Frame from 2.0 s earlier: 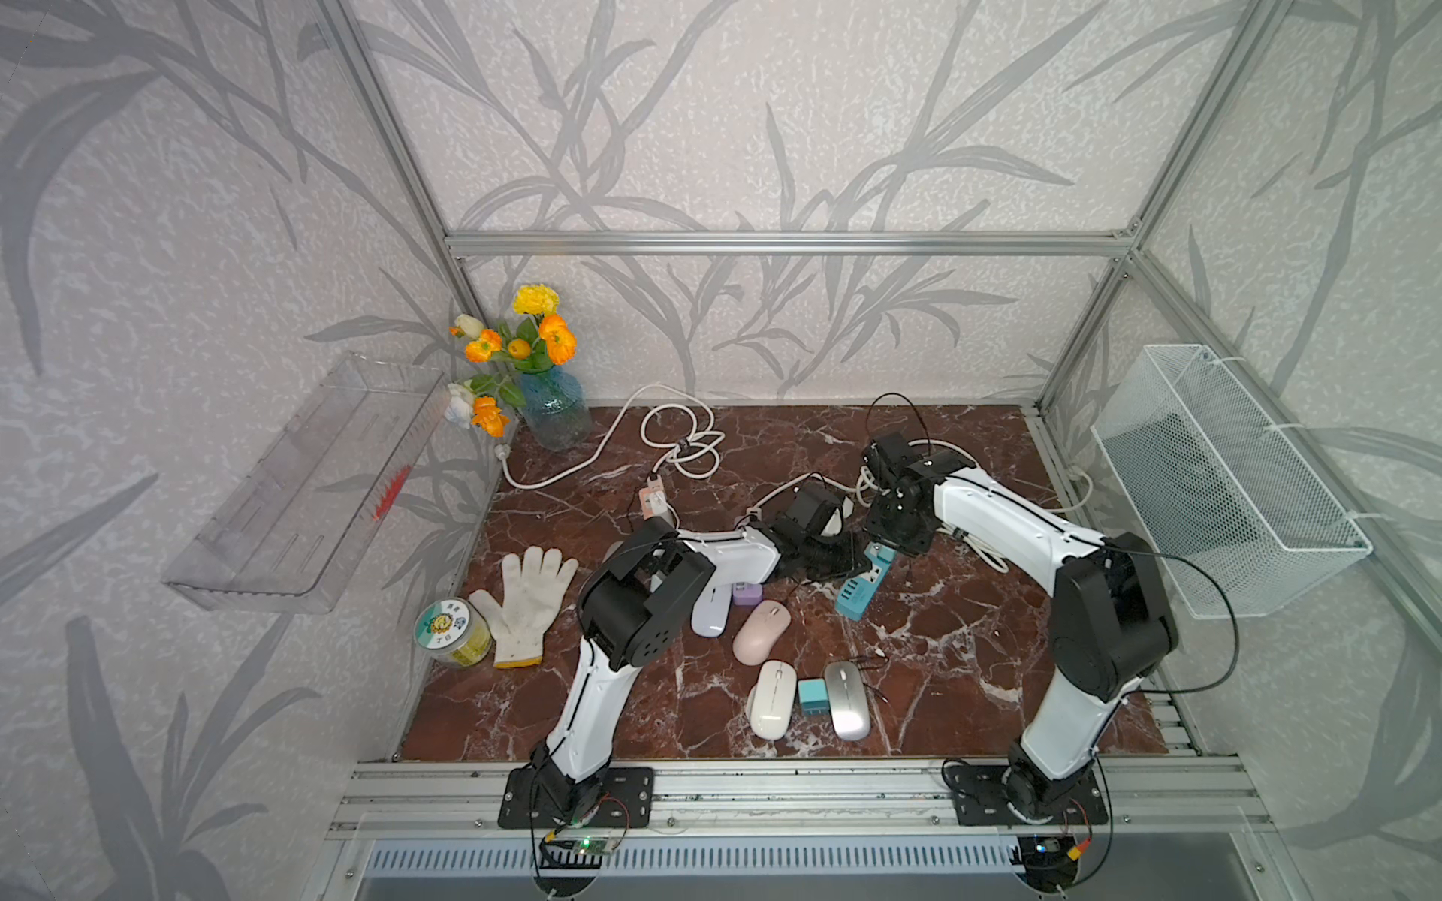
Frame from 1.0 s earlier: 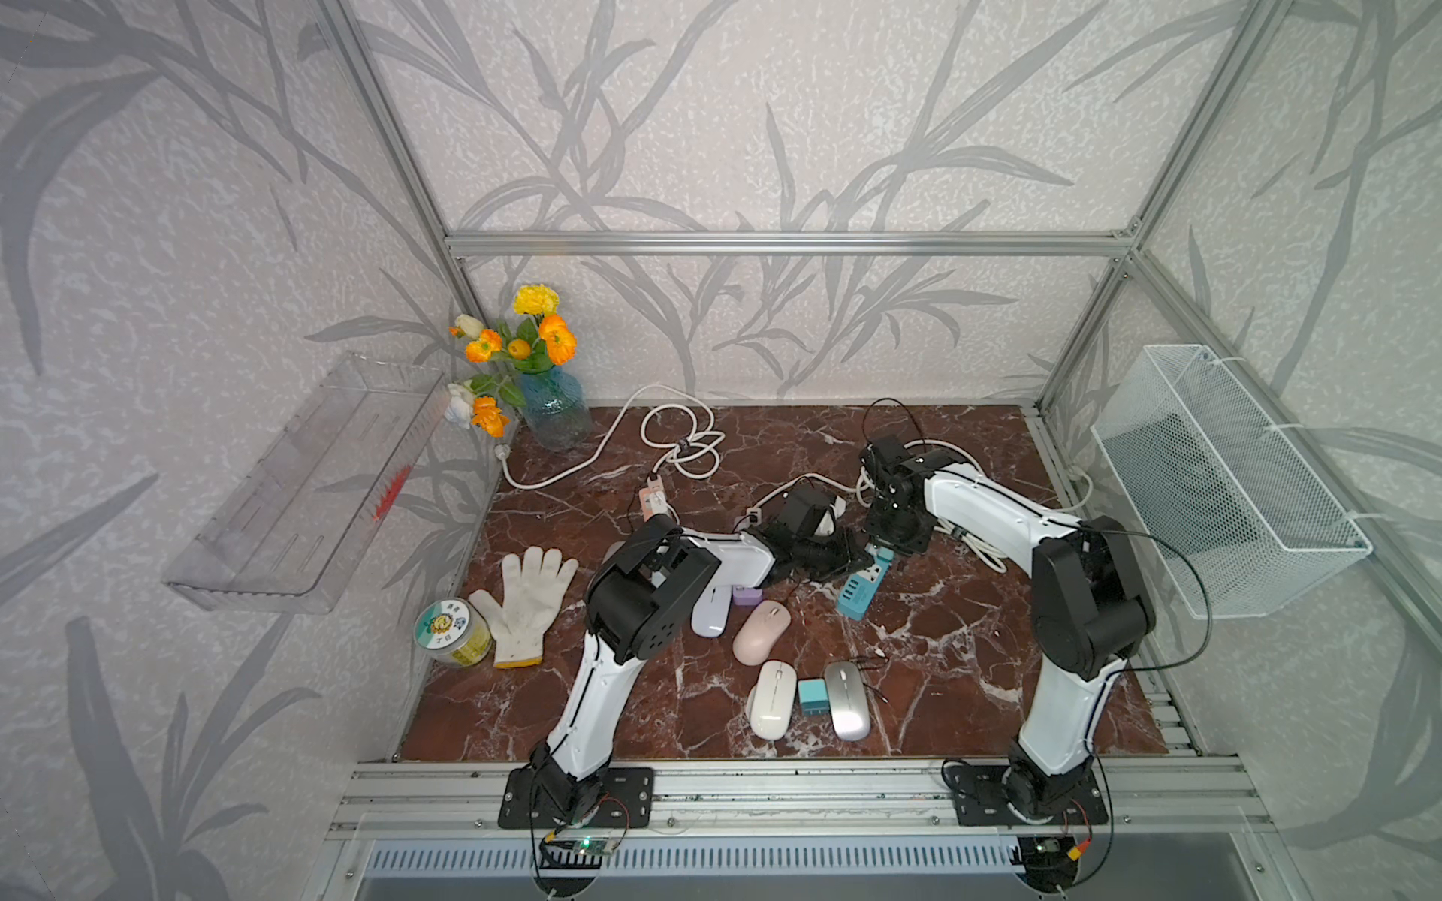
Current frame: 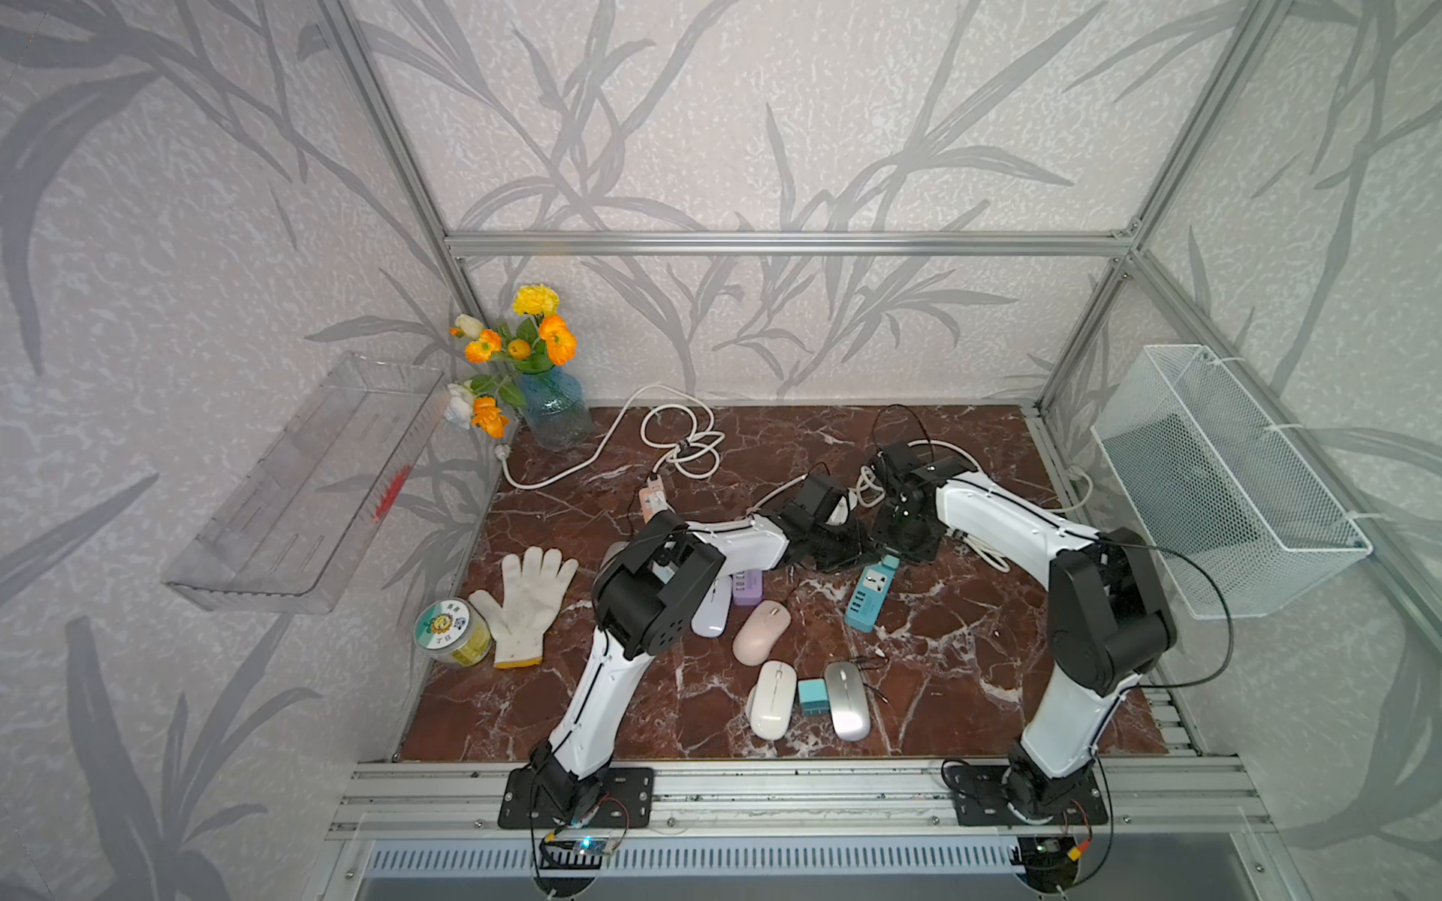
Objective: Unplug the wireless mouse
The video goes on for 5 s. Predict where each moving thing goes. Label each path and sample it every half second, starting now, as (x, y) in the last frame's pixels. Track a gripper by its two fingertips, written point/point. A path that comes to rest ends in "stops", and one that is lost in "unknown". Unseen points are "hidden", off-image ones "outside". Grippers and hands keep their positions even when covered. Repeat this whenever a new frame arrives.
teal charger cube: hidden (892, 534) (933, 507) (874, 496) hidden hidden hidden hidden hidden hidden (759, 608)
robot's left gripper: (873, 559)/(875, 558) (873, 559)/(875, 558) (838, 533)/(872, 530) (795, 489)/(834, 543) (811, 497)/(830, 549) (823, 511)/(832, 537) (813, 505)/(824, 531) (815, 507)/(826, 534) (816, 509)/(826, 535) (818, 517)/(828, 544) (756, 585)/(769, 609)
robot's right gripper: (884, 554)/(899, 560) (884, 533)/(898, 540) (926, 504)/(940, 513) (874, 499)/(884, 501) (829, 526)/(838, 524) (820, 532)/(828, 530) (833, 516)/(850, 515) (831, 500)/(846, 503) (837, 493)/(842, 494) (854, 499)/(855, 500) (894, 479)/(895, 479)

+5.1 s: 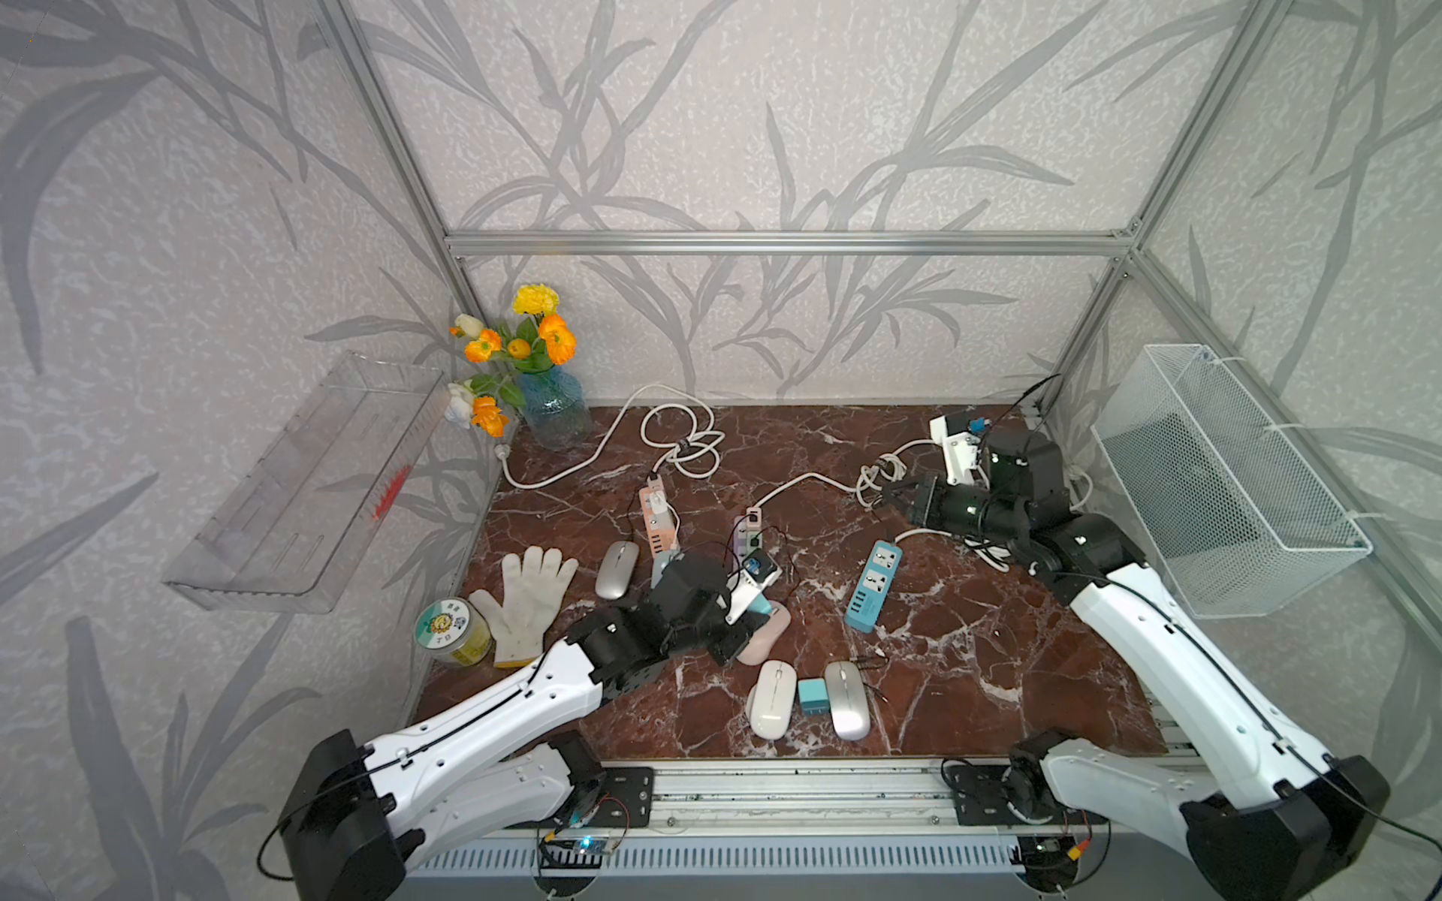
teal charger cube: (759, 608) hidden hidden hidden (730, 694) stops
robot's left gripper: (750, 599)/(766, 620) (712, 674)/(737, 681) (709, 687)/(750, 695) (670, 649)/(731, 647) (619, 604)/(677, 582) (627, 607)/(685, 586) (632, 607)/(691, 590) (667, 608)/(723, 609) (729, 616)/(778, 632) (738, 621)/(780, 641) (752, 625)/(781, 640)
robot's right gripper: (886, 489)/(887, 489) (871, 523)/(873, 523) (858, 544)/(860, 544) (805, 618)/(807, 617) (727, 701)/(728, 700) (742, 681)/(744, 680) (744, 673)/(759, 666) (815, 594)/(833, 592) (858, 585)/(876, 586) (874, 583)/(891, 585) (877, 587)/(894, 588)

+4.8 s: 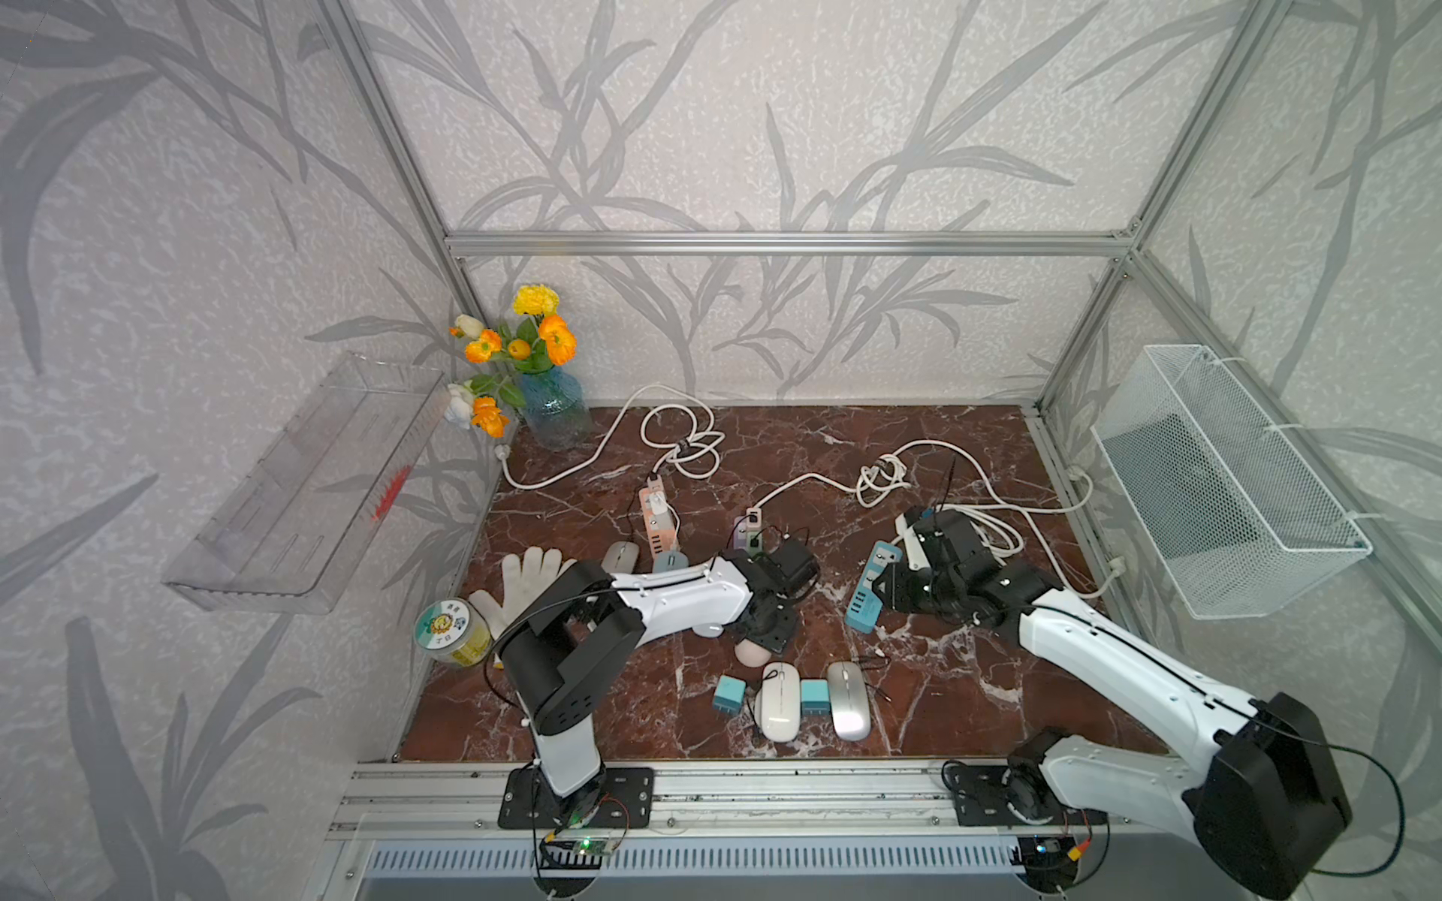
pink mouse: (762, 633) (771, 617) (771, 600) (771, 586) (772, 587) (768, 603) (753, 627) (714, 662) (686, 696) stops
robot's left gripper: (749, 624)/(781, 640) (761, 601)/(791, 617) (752, 583)/(781, 601) (754, 580)/(783, 597) (756, 581)/(786, 599) (752, 584)/(781, 601) (747, 613)/(776, 628) (684, 652)/(718, 658) (668, 689)/(703, 693) (678, 693)/(712, 696) (673, 688)/(722, 691)
robot's right gripper: (874, 587)/(891, 589) (881, 580)/(898, 582) (820, 542)/(841, 546) (786, 542)/(800, 549) (782, 535)/(787, 538) (782, 521)/(783, 522) (788, 491)/(789, 492) (765, 539)/(766, 539) (772, 575)/(774, 575) stops

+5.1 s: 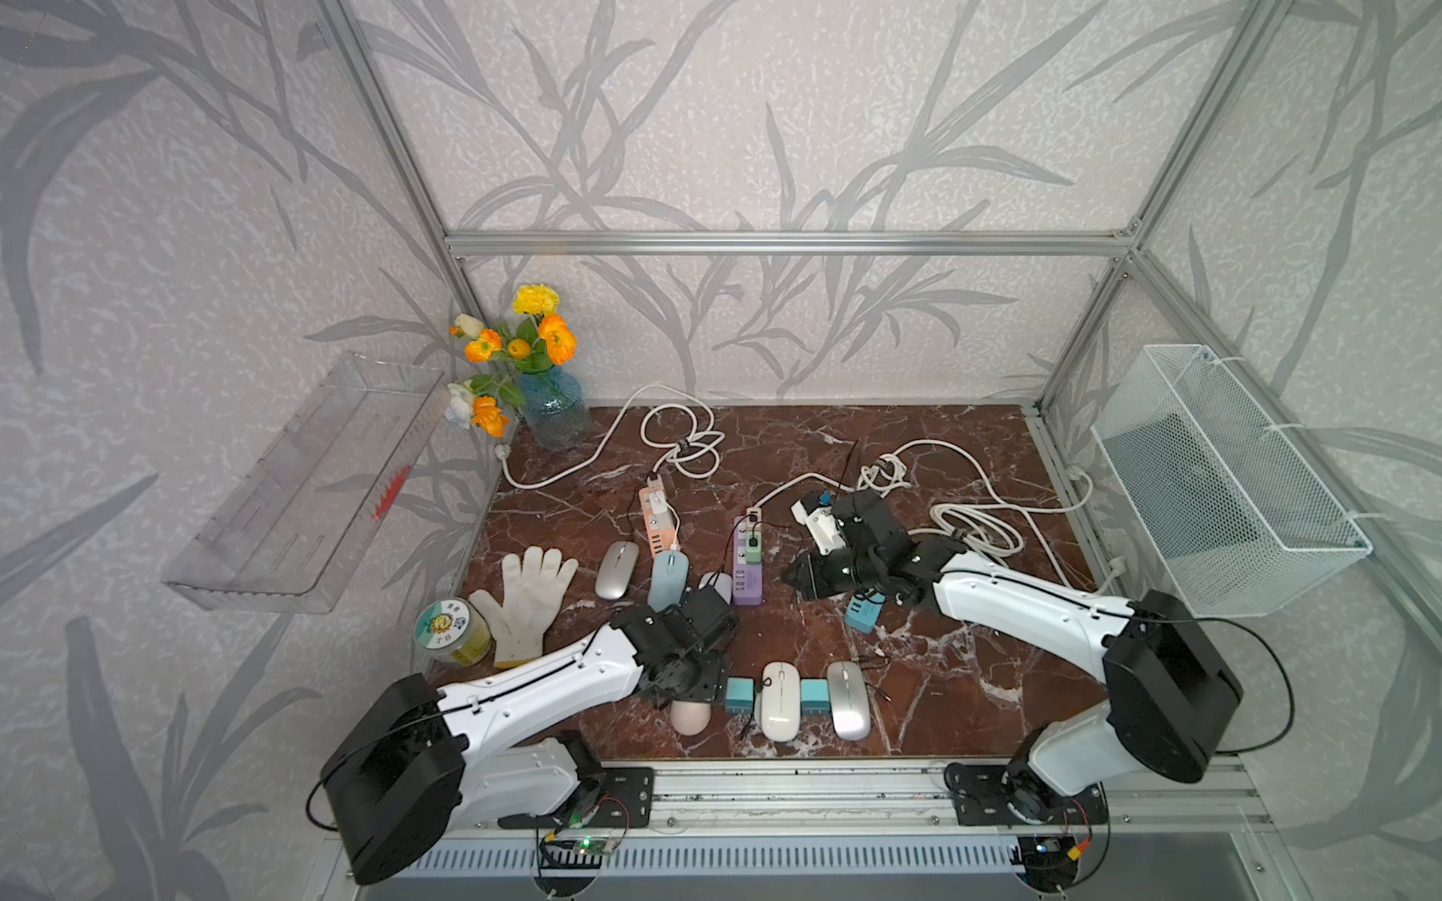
robot's left gripper: (671, 682)/(719, 686) (716, 590)/(744, 590) (743, 571)/(744, 570) (744, 560)/(746, 559) stops
robot's right gripper: (782, 577)/(784, 577) (801, 559)/(802, 559) (797, 531)/(812, 527) (754, 549)/(774, 545) (746, 541)/(766, 537) (748, 545)/(766, 541) (750, 540)/(758, 539) (753, 537)/(762, 536) (753, 532)/(762, 530) (754, 534)/(764, 533) (772, 546)/(781, 545)

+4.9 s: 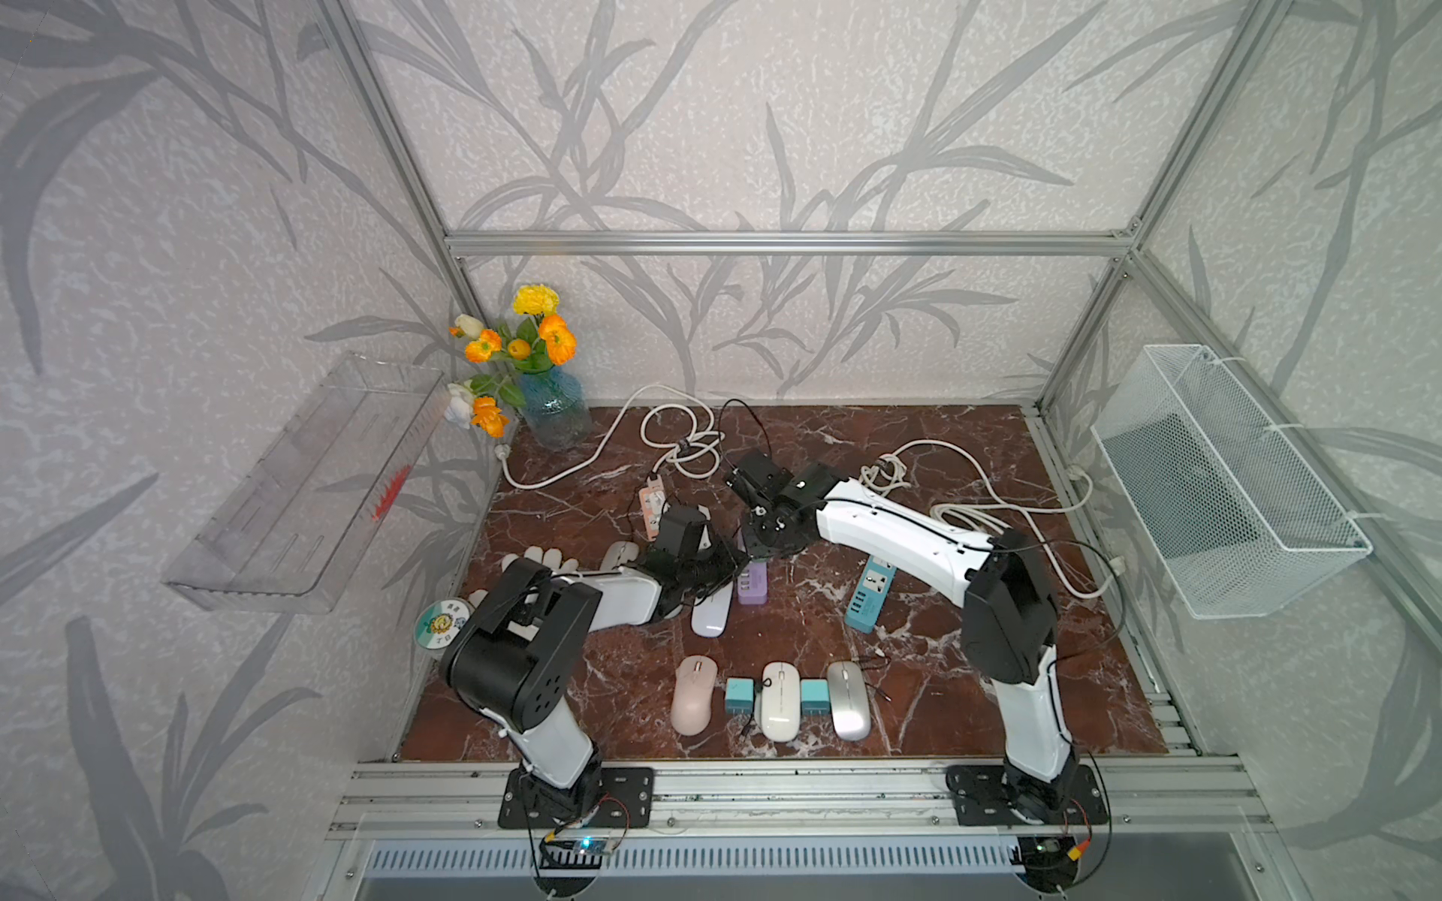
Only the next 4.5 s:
green charger cube: hidden (757, 547) (757, 547) (757, 547) (757, 547) (758, 548) (761, 549) (762, 546) (780, 562) (798, 577)
short black cable: (737, 547) (757, 603) (753, 628) (762, 623) stops
robot's left gripper: (746, 560)/(747, 559) (746, 559)/(747, 558) (746, 559)/(747, 558) (746, 559)/(747, 558) (746, 560)/(747, 559) (746, 559)/(747, 559) (746, 559)/(747, 558) (747, 558)/(748, 557) (745, 557)/(749, 554) (717, 516)/(749, 504)
robot's right gripper: (763, 542)/(772, 540) (785, 609)/(792, 605) (766, 649)/(773, 646) (774, 621)/(801, 611) (753, 537)/(782, 534) (749, 536)/(773, 533) (750, 541)/(765, 539) (751, 536)/(766, 535) (785, 544)/(800, 542) (779, 589)/(792, 586)

